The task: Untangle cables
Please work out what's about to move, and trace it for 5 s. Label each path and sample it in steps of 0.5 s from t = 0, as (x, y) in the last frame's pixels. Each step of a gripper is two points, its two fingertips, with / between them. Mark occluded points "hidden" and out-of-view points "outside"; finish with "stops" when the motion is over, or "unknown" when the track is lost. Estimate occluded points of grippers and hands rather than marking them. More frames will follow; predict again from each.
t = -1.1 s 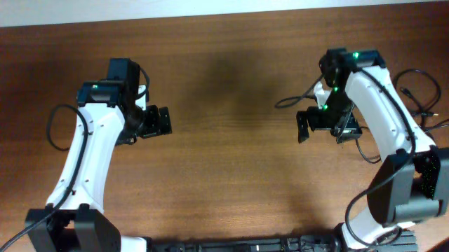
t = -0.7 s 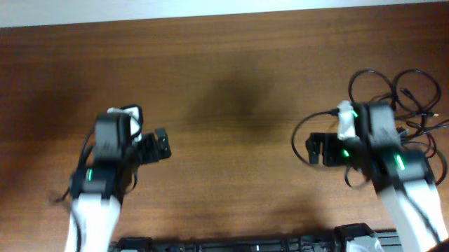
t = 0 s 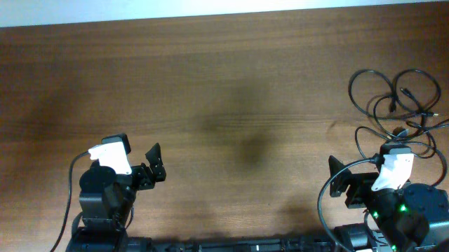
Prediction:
robot's left gripper: (120, 152)/(158, 145) (121, 152)/(158, 145) (121, 152)/(158, 146) (121, 152)/(158, 146) (121, 152)/(158, 146) (121, 152)/(158, 146) (121, 152)/(158, 146) (121, 157)/(158, 151) (127, 144)/(162, 144) (139, 145)/(176, 153) (139, 145)/(176, 153)
robot's right gripper: (331, 158)/(372, 155) (331, 158)/(372, 155) (334, 148)/(376, 146) (323, 134)/(362, 130) (314, 140)/(352, 132) stops

